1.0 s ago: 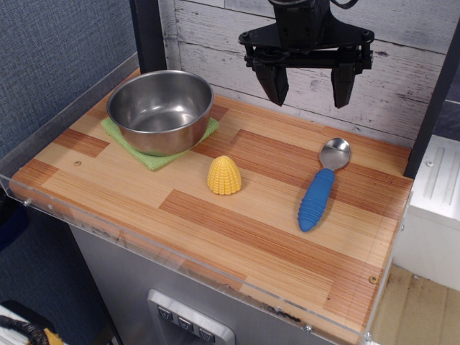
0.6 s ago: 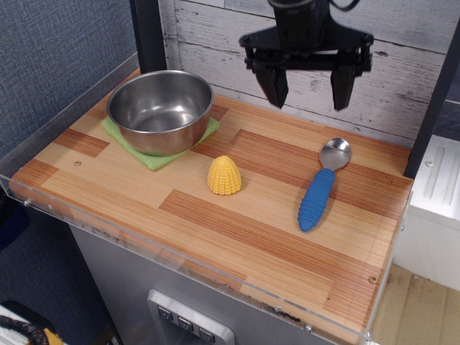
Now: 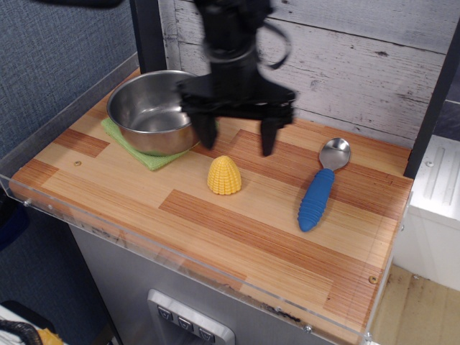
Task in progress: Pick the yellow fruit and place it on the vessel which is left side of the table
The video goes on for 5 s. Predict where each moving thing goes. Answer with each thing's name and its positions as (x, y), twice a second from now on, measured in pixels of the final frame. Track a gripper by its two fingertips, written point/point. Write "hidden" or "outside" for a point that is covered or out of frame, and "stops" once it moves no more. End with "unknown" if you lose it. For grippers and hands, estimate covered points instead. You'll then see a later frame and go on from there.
yellow toy corn: (224, 175) (224, 175) (225, 175) (227, 175) (229, 179) (232, 137) (201, 75) (166, 76) (147, 116) (149, 122) (148, 127)
black robot gripper: (208, 148)/(267, 155) (182, 169)/(236, 174) (205, 178)/(257, 183) (208, 184)/(251, 188) (210, 191)/(248, 195) (212, 150)/(252, 150) (181, 91)/(221, 86) (147, 92)/(185, 87) (128, 129)/(166, 123) (127, 134)/(169, 128) (126, 138)/(177, 132)

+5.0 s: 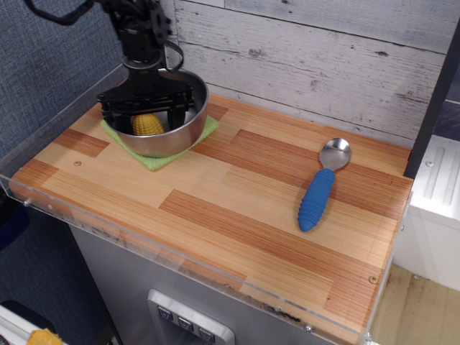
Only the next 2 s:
black robot gripper: (126, 138)/(177, 132) (127, 134)/(182, 130) (129, 124)/(183, 119) (134, 73)/(192, 67) (139, 58)/(198, 50)

